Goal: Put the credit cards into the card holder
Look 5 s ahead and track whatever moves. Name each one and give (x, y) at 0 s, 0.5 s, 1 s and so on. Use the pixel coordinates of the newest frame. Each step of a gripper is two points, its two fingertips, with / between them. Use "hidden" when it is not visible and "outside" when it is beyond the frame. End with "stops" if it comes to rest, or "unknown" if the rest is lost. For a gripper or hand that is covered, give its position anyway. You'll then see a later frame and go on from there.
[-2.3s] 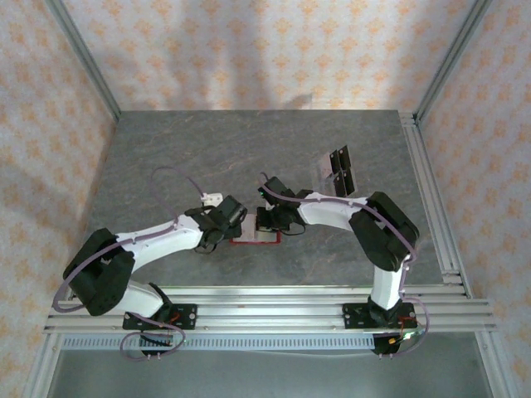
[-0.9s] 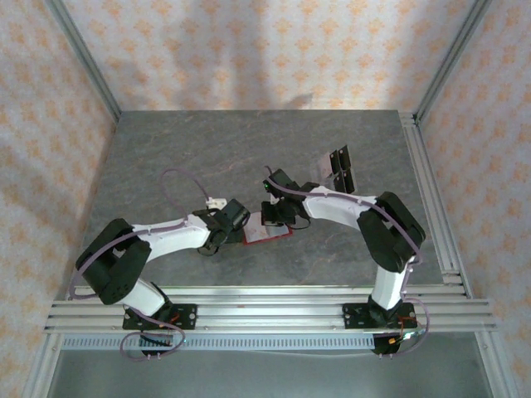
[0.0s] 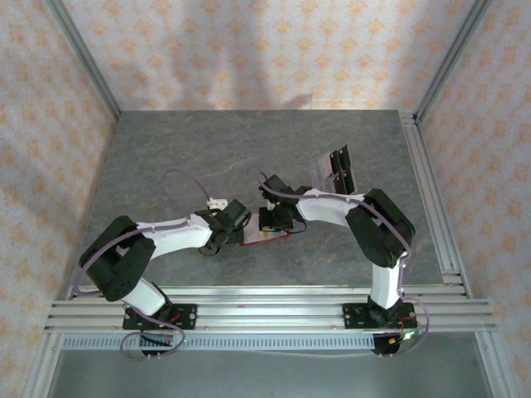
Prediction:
gold credit card: (271, 232) (273, 228) hidden (280, 226) (278, 229) (277, 231) (275, 231) (272, 230) (261, 228) (243, 221) (236, 215)
robot's left gripper: (204, 232)/(233, 230) (202, 231)/(231, 230) (203, 221)/(233, 219) (208, 225)/(237, 224) (211, 226)/(240, 225) (212, 227)/(241, 226) (211, 226)/(240, 225) (205, 223)/(235, 220) (196, 224)/(226, 217) (186, 224)/(216, 214) (180, 223)/(210, 212)
robot's right gripper: (264, 228)/(264, 228) (264, 223)/(265, 223) (274, 215)/(286, 216) (272, 221)/(284, 222) (270, 225)/(282, 226) (262, 226)/(274, 228) (259, 226)/(270, 228) (257, 226)/(268, 228) (243, 223)/(255, 225) (222, 222)/(234, 224) (217, 206)/(230, 207)

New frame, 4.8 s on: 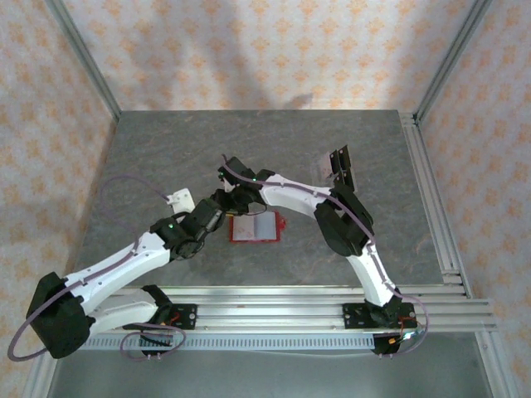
red card holder: (255, 227) (255, 227) (255, 227) (255, 227) (251, 227) (242, 228) (237, 228) stops
gold credit card: (231, 213) (243, 217) (255, 221) (267, 226) (261, 224) (252, 224) (248, 224) (247, 223) (247, 223) (249, 220) (257, 217)
robot's left gripper: (179, 223)/(208, 211) (183, 228)/(213, 218) (185, 229)/(215, 221) (186, 229)/(216, 220) (188, 228)/(218, 219) (188, 227)/(218, 218) (188, 237)/(217, 229) (204, 237)/(233, 233) stops
robot's right gripper: (211, 212)/(222, 213) (252, 207)/(268, 208) (261, 218)/(276, 218) (258, 223)/(273, 223) (245, 223)/(259, 224) (231, 221)/(245, 223) (228, 221)/(241, 223) (226, 220)/(240, 222) (226, 220)/(239, 222) (228, 214)/(241, 216) (238, 213)/(252, 215)

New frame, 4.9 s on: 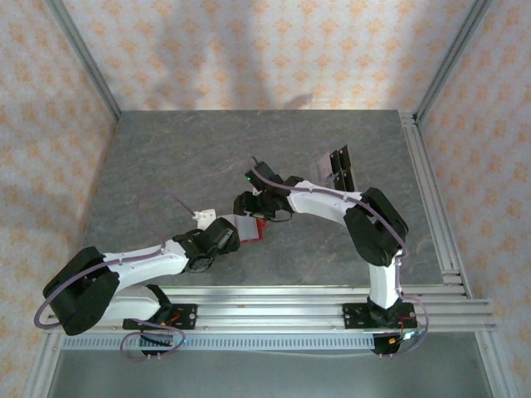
gold credit card: (257, 216) (256, 221) (251, 225) (248, 224) (238, 219) hidden (200, 208) hidden hidden (265, 223) (267, 225)
robot's left gripper: (203, 240)/(231, 235) (203, 239)/(232, 234) (208, 238)/(237, 233) (212, 234)/(240, 230) (201, 229)/(230, 222) (193, 230)/(222, 221) (192, 229)/(220, 220) (189, 232)/(219, 224) (183, 226)/(211, 215) (196, 220)/(223, 211) (207, 219)/(233, 211)
robot's right gripper: (237, 211)/(251, 214) (239, 219)/(253, 221) (231, 221)/(244, 223) (228, 221)/(242, 223) (215, 217)/(229, 219) (202, 221)/(216, 224) (178, 204)/(191, 207) (233, 198)/(247, 201) (250, 215)/(265, 213) (258, 215)/(266, 214) (263, 218)/(269, 217)

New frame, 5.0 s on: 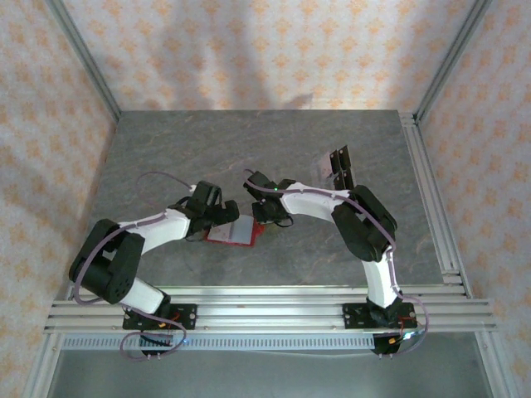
red card holder: (231, 229) (235, 230) (235, 230) (235, 230) (238, 231) (246, 231) (253, 232) stops
robot's left gripper: (207, 219)/(233, 211) (211, 218)/(236, 210) (219, 214)/(243, 206) (209, 219)/(234, 211) (215, 221)/(240, 213) (225, 221)/(248, 212) (253, 220)/(276, 214) (249, 211)/(273, 205) (200, 206)/(228, 196) (200, 214)/(229, 209) (215, 219)/(244, 218)
robot's right gripper: (263, 218)/(269, 217) (266, 217)/(269, 217) (267, 217)/(269, 217) (267, 217)/(269, 217) (267, 217)/(268, 217) (268, 217)/(268, 217) (272, 209)/(283, 209) (296, 208)/(306, 209) (260, 222)/(262, 222) (256, 232)/(256, 232) (257, 234)/(257, 234)

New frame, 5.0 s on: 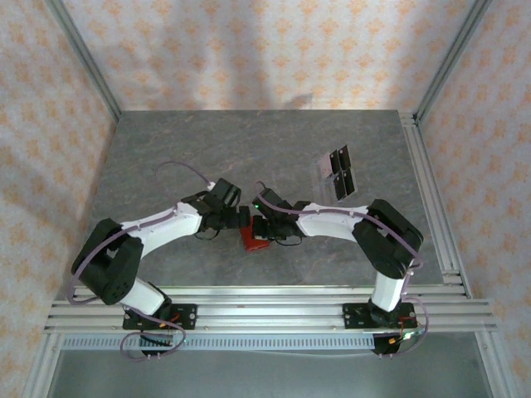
robot's right gripper: (257, 234)/(257, 234) (258, 234)/(258, 234) (266, 209)/(276, 210) (262, 219)/(273, 217) (265, 221)/(272, 220) (268, 220)/(271, 219) (266, 221)/(266, 221) (259, 225)/(259, 225) stops

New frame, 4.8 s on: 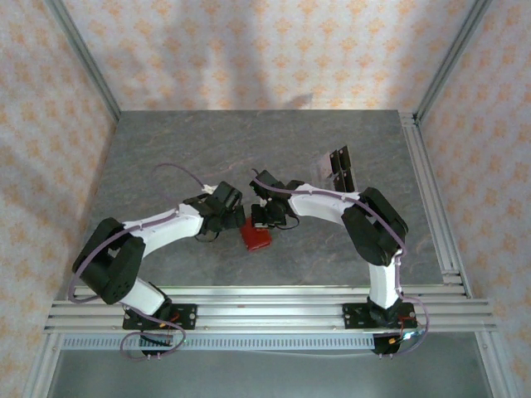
red card holder: (255, 233) (255, 233) (256, 233) (256, 233) (256, 233) (256, 233) (256, 234) (257, 238) (259, 243) (261, 246) (267, 245)
robot's right gripper: (258, 226)/(258, 226) (258, 227)/(258, 227) (258, 228)/(258, 228) (258, 228)/(258, 228) (260, 231)/(260, 231) (259, 230)/(259, 230) (258, 231)/(258, 231) (260, 237)/(260, 237) (259, 236)/(259, 236) (264, 241)/(264, 241) (270, 231)/(270, 231)

